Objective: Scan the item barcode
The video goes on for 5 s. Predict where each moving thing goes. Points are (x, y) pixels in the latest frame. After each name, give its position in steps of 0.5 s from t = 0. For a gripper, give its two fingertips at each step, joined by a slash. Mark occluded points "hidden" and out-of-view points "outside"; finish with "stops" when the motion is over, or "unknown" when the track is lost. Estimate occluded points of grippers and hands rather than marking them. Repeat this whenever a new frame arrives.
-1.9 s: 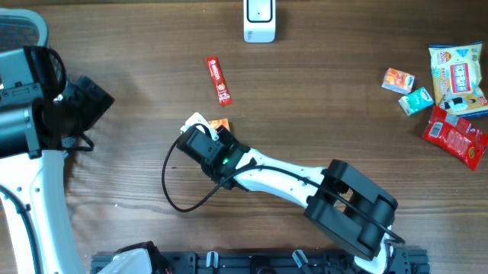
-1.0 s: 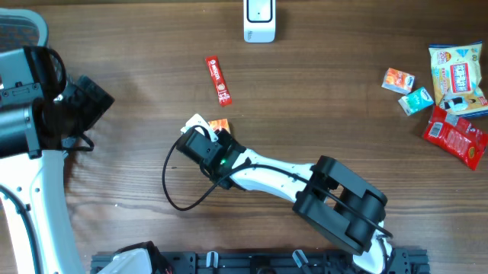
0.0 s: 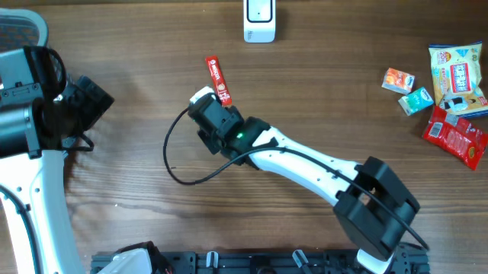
small orange tissue pack: hidden hidden hidden hidden hidden hidden (255, 143) (255, 142) (255, 142) (255, 142) (262, 120)
robot's right gripper: (208, 128)/(219, 120) (213, 144)/(227, 129) (220, 137)/(223, 134) (222, 133)/(223, 132) (243, 121)/(243, 122) (247, 134)/(252, 141) (284, 122)/(303, 133) (262, 120)/(282, 112) (250, 139)/(267, 132) (259, 141)/(265, 140) (260, 130)/(261, 130)

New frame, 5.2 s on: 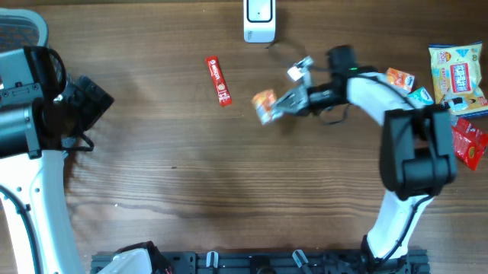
small orange tissue pack: (267, 107) (290, 62) (290, 60) (292, 58) (300, 57) (309, 57) hidden hidden hidden (268, 6) hidden
robot's right gripper: (276, 104)/(276, 104) (295, 66)/(295, 66) (295, 64)/(295, 65) (295, 64)/(295, 64) (296, 43)/(296, 43) (307, 58)/(308, 59) (318, 3)/(319, 3) outside (266, 5)/(267, 5) outside (400, 10)/(401, 9)

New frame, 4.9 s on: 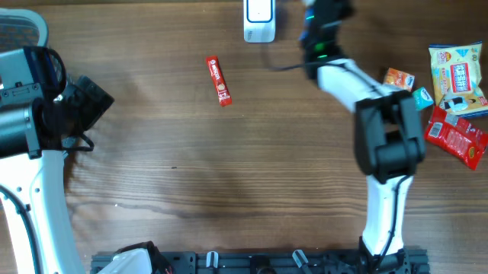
red coffee stick sachet: (219, 81) (219, 81) (219, 81) (219, 81) (219, 81) (219, 81) (218, 80) (218, 82) (235, 69) (238, 110) (242, 111)
small orange tissue pack: (398, 81) (398, 81) hidden (391, 74) stops
robot's right gripper: outside (435, 58)/(470, 51) (375, 62)/(410, 56) (307, 17)/(336, 16) (214, 72)/(244, 60) (206, 95)/(232, 82) (215, 96)/(228, 90) (225, 94)/(225, 94) (236, 78)/(237, 78) (246, 125)/(247, 125) (249, 125)/(249, 126)

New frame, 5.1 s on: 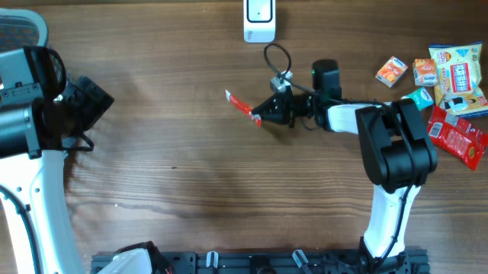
red coffee stick sachet: (243, 108) (242, 120) (242, 128) (242, 128) (242, 128) (242, 128) (242, 128) (247, 130) (255, 132) (261, 132) (266, 133)
robot's right gripper: (253, 114)/(253, 115) (258, 110)/(258, 111) (268, 90)/(265, 101) (269, 81)/(276, 105) (255, 88)/(271, 105) (255, 103)/(287, 107) (251, 106)/(279, 95) (230, 117)/(244, 101) (239, 121)/(253, 106) (259, 132)/(280, 117) (255, 116)/(269, 111)

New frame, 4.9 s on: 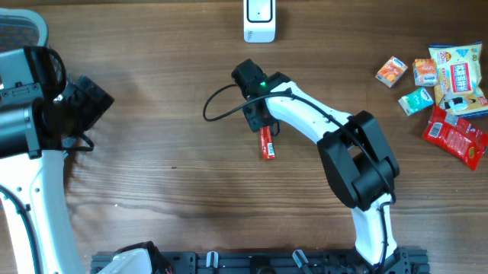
red coffee stick sachet: (265, 132) (267, 133) (266, 134) (259, 135) (257, 142) (257, 145) (257, 145) (257, 145) (257, 145) (262, 147) (268, 149)
robot's right gripper: (257, 121)/(273, 114) (262, 113)/(267, 112) (265, 116)/(265, 115) (254, 117)/(255, 118) (266, 120)/(277, 128) (277, 106)/(300, 109) (248, 137)/(271, 127) (230, 139)/(247, 124) (239, 135)/(252, 124) (261, 124)/(266, 120) (263, 118)/(263, 118)

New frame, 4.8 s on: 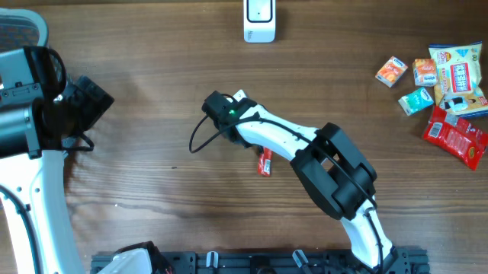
red coffee stick sachet: (266, 149) (272, 148) (272, 148) (271, 149) (270, 150) (268, 150) (265, 152) (266, 151) (268, 152) (249, 153) (235, 153)
robot's right gripper: (265, 124)/(265, 124) (264, 103)/(264, 103) (259, 127)/(290, 124) (256, 128)/(277, 132) (262, 137)/(275, 142) (261, 141)/(271, 144) (251, 145)/(272, 148) (259, 155)/(274, 149) (267, 149)/(268, 149) (232, 140)/(233, 140) (236, 158)/(239, 160)

